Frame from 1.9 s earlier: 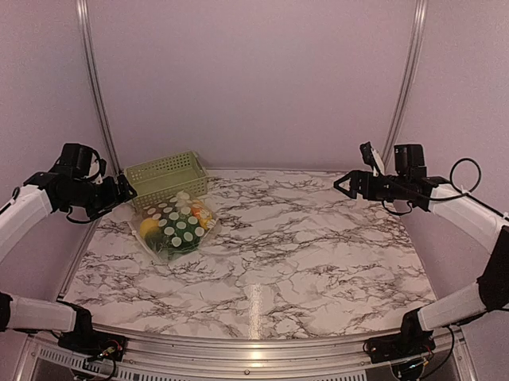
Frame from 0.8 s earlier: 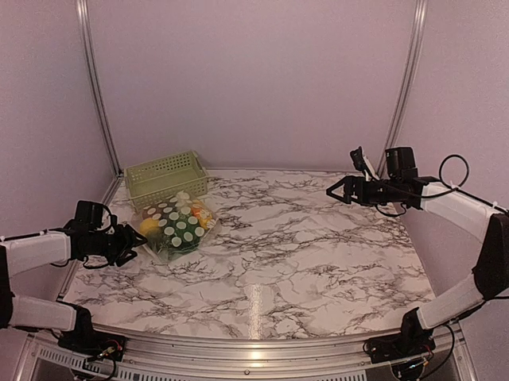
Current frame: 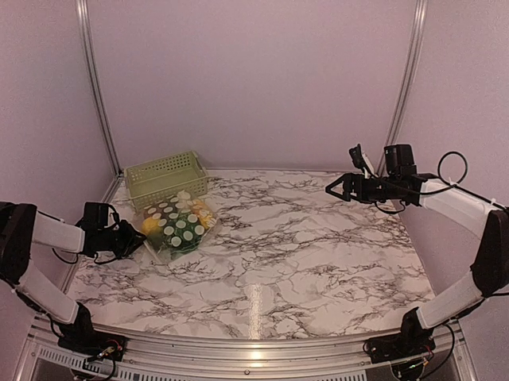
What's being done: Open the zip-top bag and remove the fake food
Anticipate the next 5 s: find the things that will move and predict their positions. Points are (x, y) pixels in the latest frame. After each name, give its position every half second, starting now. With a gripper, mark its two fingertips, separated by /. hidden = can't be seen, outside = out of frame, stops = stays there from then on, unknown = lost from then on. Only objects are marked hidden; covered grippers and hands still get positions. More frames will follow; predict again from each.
clear polka-dot zip-top bag: (174, 228) (179, 220) (181, 219) (203, 233) (217, 249) (223, 255) (229, 258) (232, 255) (235, 254) stops
yellow-green fake mango: (154, 237) (162, 221) (173, 210) (203, 232) (213, 247) (211, 248) (212, 247) (216, 244) (219, 243) stops
yellow fake lemon: (151, 227) (157, 211) (170, 200) (212, 222) (232, 243) (234, 249) (236, 251) (239, 247) (241, 246) stops
dark green fake cucumber: (172, 236) (176, 229) (178, 231) (194, 250) (207, 265) (215, 270) (222, 272) (225, 269) (228, 267) stops
robot's left gripper: (143, 241)/(145, 237) (146, 224)/(146, 224) (160, 190)/(160, 190) (209, 215)/(209, 216) (220, 232)/(220, 232) (222, 237)/(222, 237) (218, 222)/(219, 224) (232, 201)/(240, 223) (246, 210)/(251, 222) (241, 213)/(243, 218) (245, 215)/(248, 224)
robot's right gripper: (326, 190)/(342, 193) (326, 189)/(342, 191) (327, 176)/(340, 176) (301, 188)/(310, 179) (277, 210)/(281, 185) (259, 234)/(258, 215) (258, 224)/(258, 224) (260, 221)/(260, 221) (263, 220)/(263, 220) stops

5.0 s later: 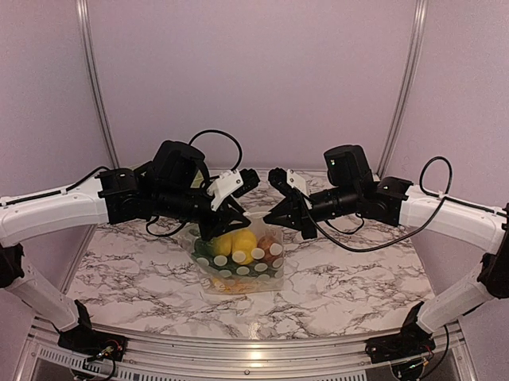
clear polka-dot zip-top bag: (238, 253) (238, 253) (238, 253) (247, 247) (252, 246) (258, 245) (261, 245) (262, 245) (263, 249) (265, 253) (263, 255)
yellow-green fake mango: (221, 243) (221, 243) (221, 243) (234, 237) (239, 235) (244, 234) (247, 234) (249, 234) (252, 239) (254, 245) (252, 249)
yellow fake lemon: (244, 245) (244, 245) (244, 245) (257, 241) (262, 241) (266, 241) (269, 241) (270, 242) (273, 250) (274, 260) (272, 266)
dark green fake cucumber: (231, 266) (231, 266) (231, 266) (239, 258) (244, 257) (248, 256) (251, 256) (252, 256) (251, 258) (248, 259) (247, 256)
robot's left gripper: (246, 216)/(249, 224) (244, 213)/(247, 222) (249, 214)/(250, 217) (210, 215)/(211, 218) (189, 204)/(196, 217) (212, 197)/(219, 212) (221, 204)/(227, 217) (229, 207)/(230, 211) (238, 213)/(239, 213) (243, 212)/(243, 212) (244, 211)/(244, 211)
robot's right gripper: (265, 220)/(265, 220) (265, 221)/(265, 221) (266, 221)/(266, 221) (281, 214)/(281, 214) (292, 211)/(292, 211) (283, 221)/(283, 221) (284, 224)/(284, 224) (287, 225)/(287, 225) (286, 222)/(290, 202) (268, 206)/(273, 196) (259, 217)/(265, 209)

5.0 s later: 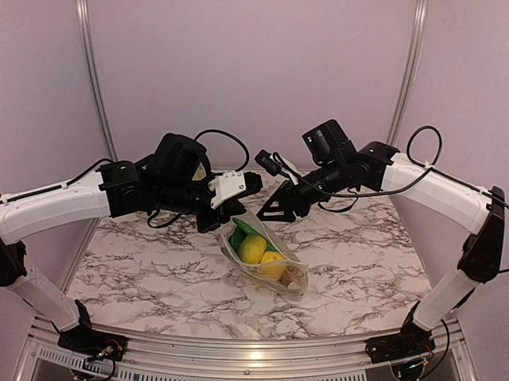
clear polka-dot zip-top bag: (263, 255) (263, 255) (261, 254) (275, 220) (276, 220) (266, 238) (266, 240) (269, 241) (277, 241) (280, 244) (283, 247)
yellow-green fake mango: (252, 249) (252, 248) (250, 248) (264, 217) (259, 221) (244, 236) (243, 236) (243, 237) (247, 240) (248, 243) (250, 247)
yellow fake lemon: (272, 266) (272, 264) (270, 265) (282, 235) (279, 233) (263, 247) (259, 247) (262, 248) (268, 247) (269, 250) (268, 257)
dark green fake cucumber: (247, 256) (247, 255) (245, 255) (262, 224) (267, 218) hidden hidden hidden hidden hidden hidden
robot's left gripper: (244, 211)/(244, 211) (244, 210)/(244, 210) (245, 209)/(245, 211) (234, 165)/(254, 199) (218, 188)/(244, 212) (232, 217)/(247, 239) (240, 223)/(253, 237) (234, 225)/(250, 240) (236, 230)/(253, 245) (246, 232)/(253, 237) (240, 233)/(256, 248)
robot's right gripper: (258, 218)/(265, 210) (255, 216)/(262, 210) (260, 226)/(260, 226) (282, 191)/(282, 191) (284, 198)/(284, 198) (268, 202)/(268, 202) (264, 204)/(264, 204) (264, 204)/(264, 204) (264, 205)/(264, 205) (266, 208)/(266, 208) (267, 217)/(267, 217)

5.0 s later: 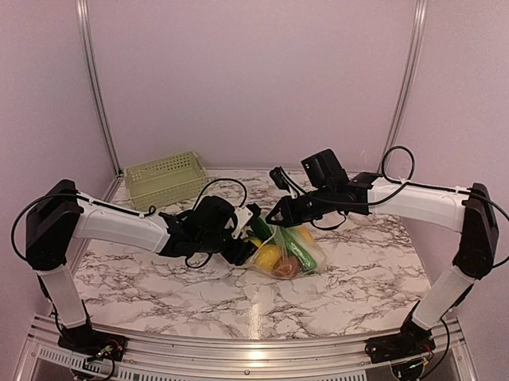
yellow-green fake mango: (251, 248) (251, 251) (243, 236) (222, 190) (198, 179) (174, 169) (175, 177) (186, 177) stops
robot's left gripper: (240, 235)/(256, 250) (245, 249)/(256, 260) (242, 237)/(253, 247) (214, 188)/(227, 194) (184, 158)/(198, 159) (167, 169)/(179, 167) (161, 176)/(178, 172) (153, 161)/(172, 155) (179, 192)/(197, 196) (223, 235)/(237, 248) (256, 251)/(266, 265)
robot's right gripper: (268, 220)/(268, 220) (270, 232)/(270, 232) (271, 231)/(271, 231) (280, 225)/(280, 225) (283, 223)/(283, 223) (283, 224)/(283, 224) (283, 224)/(283, 224) (281, 224)/(281, 224) (279, 224)/(279, 224) (279, 228)/(279, 228) (277, 241)/(277, 241)

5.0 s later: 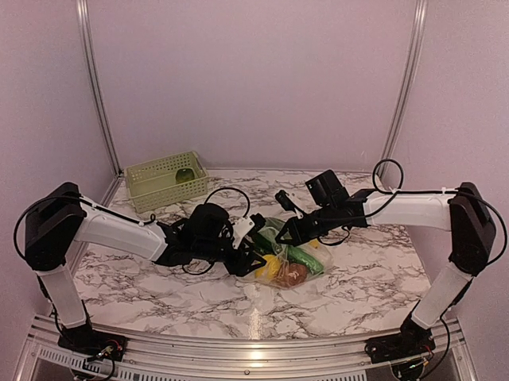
clear polka-dot zip-top bag: (286, 254) (288, 255) (288, 256) (287, 256) (284, 255) (280, 251) (276, 244) stops
yellow fake lemon: (267, 268) (267, 263) (267, 260) (253, 243) (213, 203) (178, 165) hidden hidden (161, 181) hidden (161, 182)
dark green fake cucumber: (274, 256) (275, 258) (275, 259) (274, 259) (272, 259) (269, 253) (266, 247) stops
robot's left gripper: (254, 250)/(265, 264) (258, 266)/(269, 282) (255, 260)/(270, 277) (255, 258)/(266, 270) (206, 200)/(220, 206) (168, 165)/(183, 165) (154, 172)/(168, 170) (153, 181)/(172, 179) (148, 169)/(168, 166) (185, 195)/(200, 197) (227, 231)/(238, 233)
robot's right gripper: (277, 240)/(277, 240) (277, 242)/(277, 242) (277, 242)/(277, 242) (279, 241)/(279, 241) (281, 238)/(281, 238) (274, 229)/(274, 229) (267, 222)/(267, 222) (265, 221)/(265, 221) stops

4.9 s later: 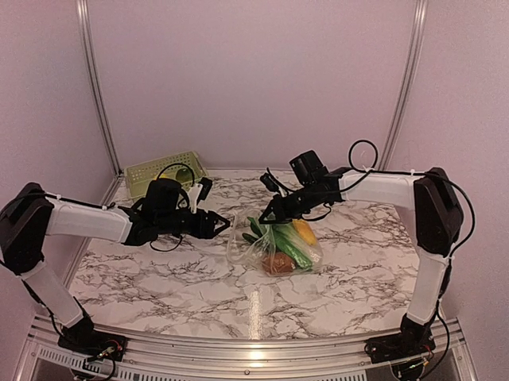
clear polka-dot zip-top bag: (274, 244) (279, 246) (280, 247) (281, 247) (283, 247) (287, 248) (288, 249) (291, 251) stops
dark green fake cucumber: (266, 246) (267, 250) (268, 251) (268, 251) (270, 251) (274, 252) (276, 253) (279, 255) (280, 257) (273, 258) (260, 257)
robot's left gripper: (217, 221)/(229, 224) (239, 247)/(250, 247) (243, 241)/(253, 236) (238, 243)/(250, 236) (244, 243)/(257, 234) (256, 243)/(264, 237) (248, 242)/(258, 241) (255, 246)/(264, 256) (264, 250)/(271, 265) (261, 263)/(263, 269) (241, 255)/(244, 261)
robot's right gripper: (261, 221)/(261, 221) (264, 224)/(264, 224) (265, 227)/(265, 227) (265, 227)/(265, 227) (265, 227)/(265, 227) (264, 227)/(264, 227) (270, 230)/(270, 230) (280, 237)/(280, 237) (283, 241)/(283, 241) stops

